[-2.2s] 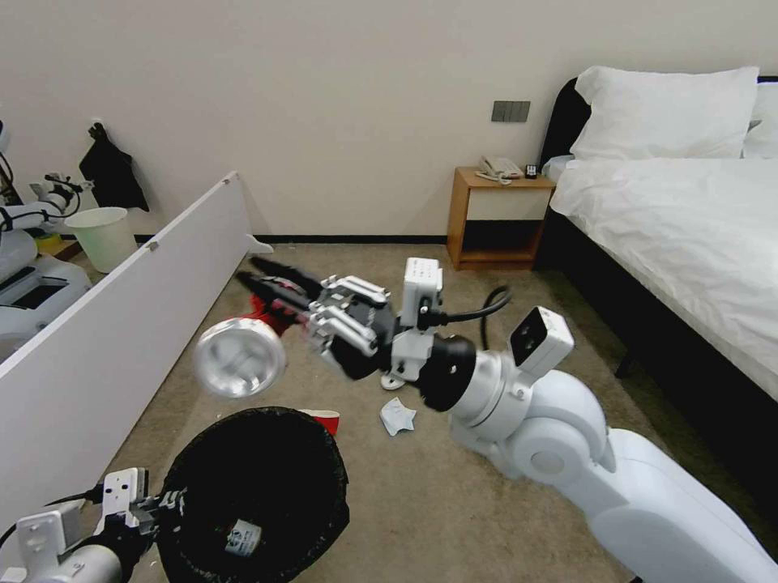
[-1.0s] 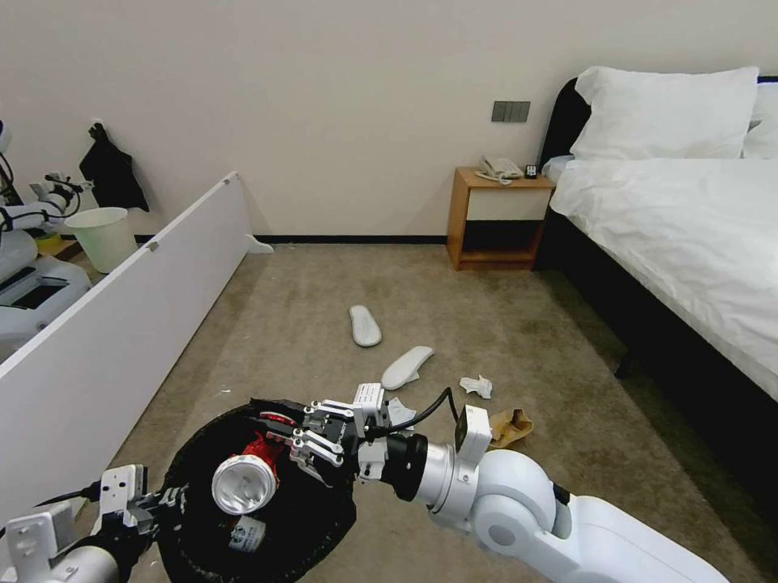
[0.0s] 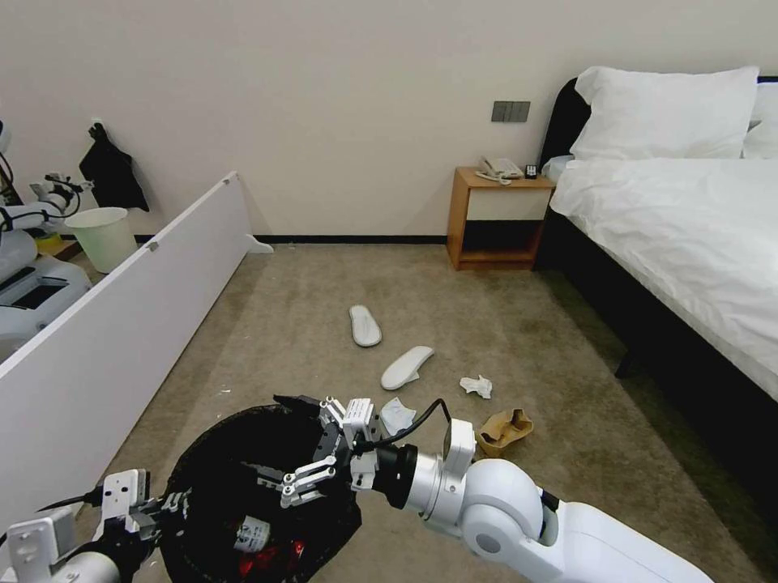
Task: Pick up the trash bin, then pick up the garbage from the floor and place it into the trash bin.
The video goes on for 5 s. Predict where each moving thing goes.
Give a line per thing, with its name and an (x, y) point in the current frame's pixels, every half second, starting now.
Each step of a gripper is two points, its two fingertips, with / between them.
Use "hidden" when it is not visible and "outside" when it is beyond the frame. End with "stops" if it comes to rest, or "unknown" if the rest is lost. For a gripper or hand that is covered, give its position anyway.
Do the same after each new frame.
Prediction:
trash bin with black liner: (260, 498) (234, 494) (207, 492) (174, 501) (150, 505) (154, 505) (157, 505) stops
crushed red can: (270, 559) (245, 549) (219, 543) (189, 555) (168, 558) (172, 558) (175, 557) stops
plastic bottle with white label: (253, 534) (227, 526) (201, 523) (170, 540) (147, 546) (152, 546) (156, 545) stops
brown paper bag: (503, 432) (503, 432) (503, 432) (503, 432) (503, 432) (503, 432) (505, 437) (507, 443) (509, 449) (511, 457) (513, 465)
flattened red paper cup: hidden hidden (310, 428) (310, 428) (310, 428) (310, 428) (310, 432) (309, 438) (309, 443) (306, 451) (304, 459)
crumpled white tissue: (397, 417) (397, 417) (397, 417) (397, 417) (397, 417) (397, 417) (398, 421) (398, 426) (399, 431) (399, 438) (399, 446)
robot's left gripper: (190, 485)/(193, 484) (180, 486)/(182, 485) (142, 477)/(144, 476) (102, 494)/(104, 493) (71, 504)/(73, 503) (80, 505)/(82, 504) (82, 503)/(84, 502) (83, 502)/(85, 501) stops
robot's right gripper: (281, 401)/(240, 464) (382, 325)/(343, 357) (527, 375)/(478, 389) (590, 443)/(528, 454) (591, 487)/(527, 499) (602, 487)/(539, 498) (596, 486)/(534, 498) stops

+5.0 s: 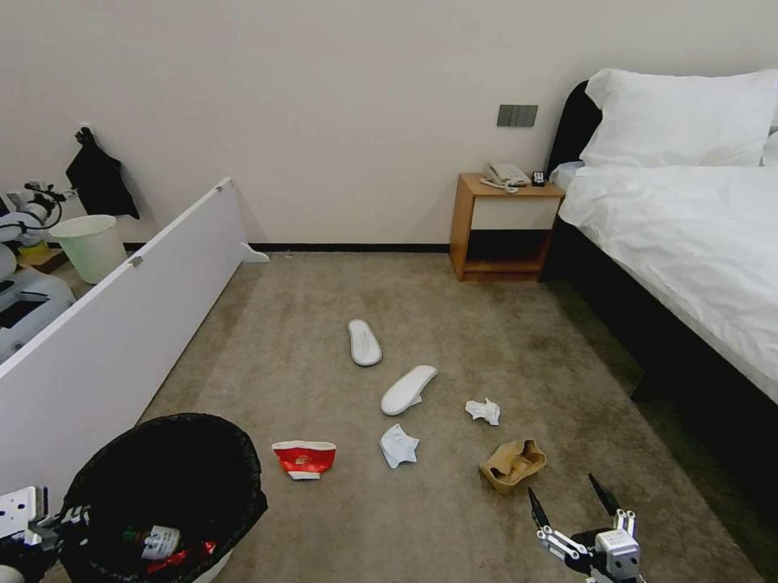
trash bin with black liner: (163, 503) (167, 504) (168, 504) (167, 504) (164, 503) (151, 503) (140, 504) (137, 504) (139, 504) (141, 503) (147, 503)
crushed red can: (181, 556) (185, 558) (186, 558) (186, 557) (182, 556) (171, 555) (162, 557) (159, 559) (159, 558) (162, 558) (167, 558)
plastic bottle with white label: (162, 543) (166, 544) (167, 544) (166, 544) (163, 543) (151, 542) (140, 545) (137, 547) (138, 546) (141, 546) (146, 545)
brown paper bag: (513, 465) (517, 477) (522, 490) (526, 503) (530, 514) (531, 520) stops
flattened red paper cup: (304, 459) (303, 470) (300, 483) (299, 495) (296, 506) (295, 513) stops
crumpled white tissue: (399, 446) (400, 456) (401, 467) (401, 478) (401, 488) stops
robot's left gripper: (88, 502)/(91, 501) (92, 504)/(95, 503) (93, 504)/(96, 503) (93, 503)/(95, 502) (89, 502)/(91, 501) (70, 503)/(73, 502) (63, 505)/(66, 504) (55, 507)/(58, 506) (56, 508)/(59, 507) (59, 506)/(62, 505) (69, 505)/(72, 504)
robot's right gripper: (592, 482)/(532, 495) (590, 483)/(530, 496) (590, 483)/(530, 496) (591, 484)/(531, 497) (592, 484)/(532, 497) (603, 490)/(542, 495) (596, 546)/(539, 539) (577, 554)/(527, 537) (579, 539)/(534, 515) (582, 549)/(540, 520) (574, 547)/(534, 519)

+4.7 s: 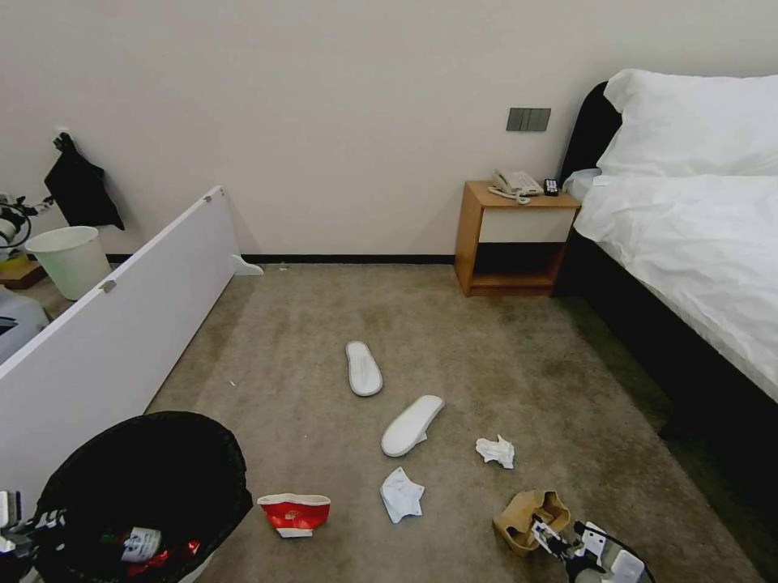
trash bin with black liner: (142, 503) (150, 503) (152, 502) (162, 502) (173, 503) (175, 504) (175, 505) (165, 504) (169, 499) (176, 498) (185, 499)
crushed red can: (163, 558) (169, 558) (171, 558) (181, 559) (190, 561) (191, 563) (190, 565) (182, 561) (185, 555) (192, 557) (201, 560)
plastic bottle with white label: (142, 545) (148, 545) (151, 544) (161, 545) (171, 546) (172, 548) (170, 550) (162, 548) (164, 539) (172, 539) (181, 542)
brown paper bag: (531, 521) (531, 521) (532, 521) (541, 506) (549, 490) (492, 409) (418, 312) (260, 310) (136, 383) (148, 424) (167, 466)
robot's left gripper: (62, 506)/(65, 504) (70, 505)/(73, 504) (73, 503)/(75, 502) (74, 502)/(76, 501) (94, 504)/(97, 503) (108, 503)/(111, 502) (98, 507)/(100, 506) (85, 508)/(88, 507) (89, 499)/(92, 498) (98, 498)/(100, 497) (107, 501)/(110, 500)
robot's right gripper: (576, 548)/(535, 519) (571, 545)/(534, 518) (556, 534)/(540, 523) (550, 533)/(550, 533) (565, 510)/(565, 509) (548, 375)/(548, 375) (442, 305)/(441, 305) (274, 305)/(274, 305) (176, 364)/(175, 364) (177, 418)/(177, 418) (187, 431)/(180, 440)

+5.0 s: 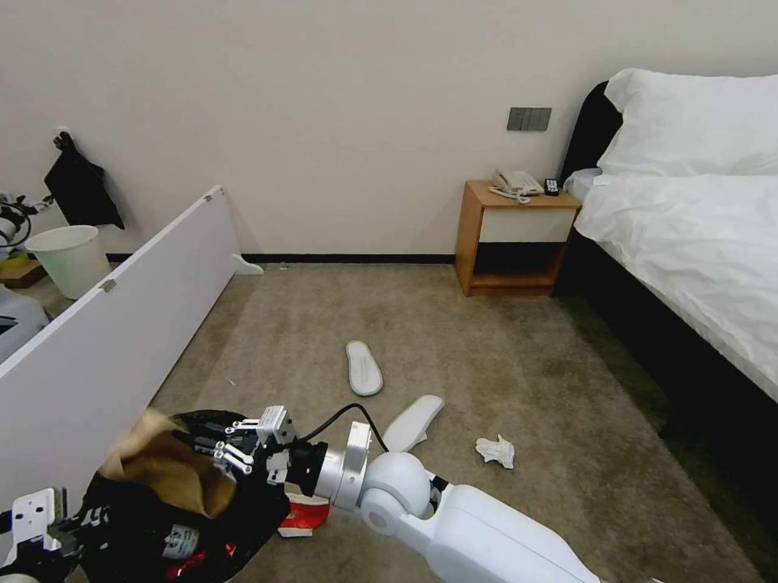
trash bin with black liner: (185, 499) (182, 498) (173, 497) (141, 494) stops
crushed red can: (201, 560) (199, 558) (191, 555) (165, 549) stops
plastic bottle with white label: (181, 542) (180, 540) (172, 540) (143, 536) stops
brown paper bag: (167, 466) (188, 488) (194, 500) (166, 494) stops
robot's left gripper: (107, 501)/(110, 500) (108, 499)/(110, 498) (96, 500)/(99, 499) (52, 500)/(55, 499) stops
robot's right gripper: (187, 431)/(180, 440) (197, 418)/(164, 464) (231, 361)/(185, 416) (341, 320)/(298, 339) (355, 392)/(314, 410) (330, 446)/(294, 476) (342, 476)/(310, 511) (354, 479)/(325, 512) (350, 469)/(323, 502) (338, 477)/(312, 511) (332, 484)/(308, 519)

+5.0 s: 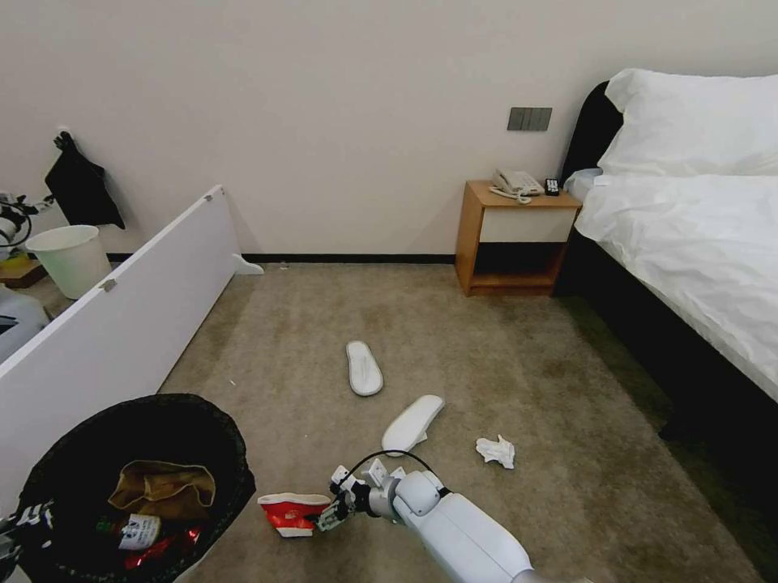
trash bin with black liner: (136, 491) (137, 491) (138, 492) (139, 492) (154, 492) (169, 492) (168, 494) (167, 493) (167, 492) (168, 492) (177, 493)
crushed red can: (163, 547) (164, 548) (165, 549) (165, 549) (176, 548) (187, 549) (186, 551) (185, 550) (185, 549) (187, 549) (195, 551)
plastic bottle with white label: (141, 532) (142, 533) (143, 534) (143, 534) (156, 533) (168, 531) (166, 534) (165, 532) (166, 530) (167, 530) (173, 533)
brown paper bag: (163, 489) (164, 491) (165, 491) (165, 492) (178, 491) (191, 491) (191, 494) (190, 493) (190, 491) (192, 491) (198, 493)
flattened red paper cup: (294, 514) (294, 514) (294, 514) (295, 503) (298, 433) (284, 344) (187, 277) (86, 372) (163, 443) (177, 454) (204, 494)
robot's left gripper: (49, 497)/(52, 495) (50, 497)/(53, 496) (52, 498)/(55, 497) (52, 499)/(55, 498) (76, 496)/(79, 495) (90, 492)/(93, 491) (88, 495)/(90, 494) (86, 492)/(88, 491) (86, 490)/(89, 489) (90, 490)/(93, 489) (103, 494)/(105, 493)
robot's right gripper: (332, 484)/(308, 519) (327, 492)/(306, 524) (321, 504)/(313, 516) (317, 507)/(317, 507) (321, 458)/(321, 458) (321, 341)/(321, 341) (214, 308)/(214, 308) (141, 417)/(141, 418) (220, 457)/(220, 457) (223, 463)/(223, 464) (212, 450)/(202, 480)

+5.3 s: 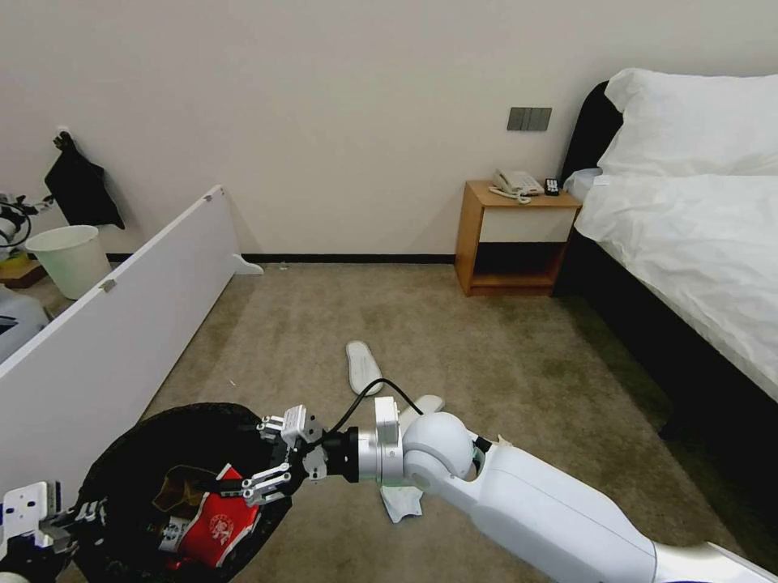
robot's right gripper: (223, 438)/(204, 491) (272, 335)/(241, 384) (408, 337)/(372, 352) (417, 414)/(379, 424) (440, 452)/(401, 461) (436, 470)/(399, 479) (429, 486)/(393, 498) (422, 484)/(391, 494) (408, 492)/(397, 495) (406, 494)/(404, 494) (398, 446)/(398, 446)

